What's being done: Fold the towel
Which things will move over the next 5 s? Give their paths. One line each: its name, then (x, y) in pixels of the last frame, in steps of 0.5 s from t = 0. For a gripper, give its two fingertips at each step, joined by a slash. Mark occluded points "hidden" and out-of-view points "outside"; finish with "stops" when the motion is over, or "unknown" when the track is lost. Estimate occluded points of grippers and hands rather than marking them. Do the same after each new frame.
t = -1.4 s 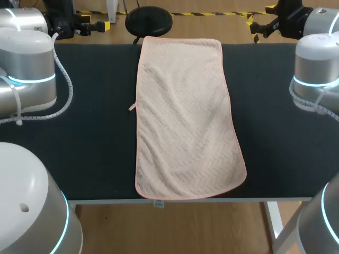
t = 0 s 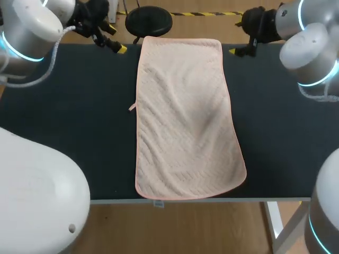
robot's left gripper: (117, 33)/(126, 49) (131, 54)/(130, 72) (142, 66)/(141, 81) (146, 76)/(146, 90) (151, 84)/(151, 98) (152, 88)/(151, 103) (152, 89)/(151, 104) (153, 89)/(152, 104) (153, 92)/(153, 107) (153, 95)/(153, 102) (153, 96)/(153, 96)
robot's right gripper: (229, 52)/(234, 28) (228, 70)/(227, 49) (223, 80)/(223, 61) (221, 88)/(222, 70) (222, 91)/(223, 73) (224, 94)/(224, 77) (222, 101)/(221, 84) (223, 105)/(221, 87) (223, 105)/(220, 88) (223, 101)/(222, 93) (224, 92)/(224, 92)

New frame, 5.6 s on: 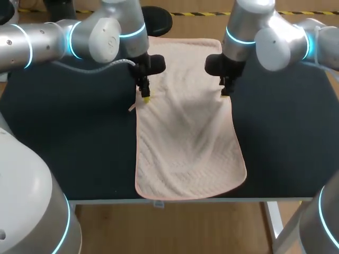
pink towel: (186, 121) (186, 121) (186, 121) (186, 119) (186, 109) (185, 80) (183, 42) (182, 42) (183, 67) (183, 88) (183, 89)
robot's left gripper: (149, 94)/(150, 100) (154, 93)/(155, 108) (154, 97)/(154, 105) (153, 99)/(153, 99) (154, 77)/(154, 77) (142, 15)/(142, 16) outside (141, 2)/(141, 2) (139, 46)/(139, 47) (140, 69)/(140, 70) (143, 68)/(143, 69)
robot's right gripper: (222, 98)/(221, 88) (221, 107)/(219, 91) (222, 106)/(221, 95) (223, 97)/(223, 97) (223, 77)/(223, 77) (228, 12)/(228, 11) outside (234, 2)/(234, 1) (238, 39)/(238, 39) (234, 65)/(234, 65) (230, 69)/(230, 68)

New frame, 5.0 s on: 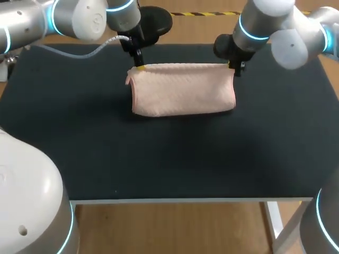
robot's left gripper: (143, 68)/(143, 69) (143, 62)/(145, 69) (124, 51)/(132, 62) (116, 61)/(120, 72) (113, 65)/(113, 78) stops
robot's right gripper: (230, 69)/(230, 68) (228, 68)/(229, 59) (227, 71)/(229, 50) (224, 71)/(225, 50) (222, 69)/(225, 48) (223, 67)/(224, 46) (220, 67)/(223, 46) (213, 64)/(225, 48) (218, 72)/(234, 66) (223, 80)/(238, 85) (223, 88)/(235, 100)

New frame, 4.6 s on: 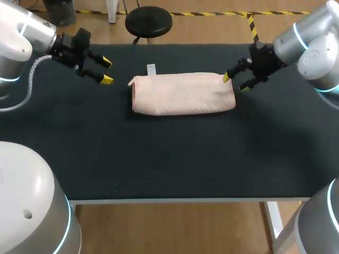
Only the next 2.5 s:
robot's right gripper: (223, 82)/(237, 89) (223, 87)/(235, 100) (219, 85)/(230, 98) (214, 86)/(224, 99) (215, 91)/(220, 96) (202, 81)/(203, 82)

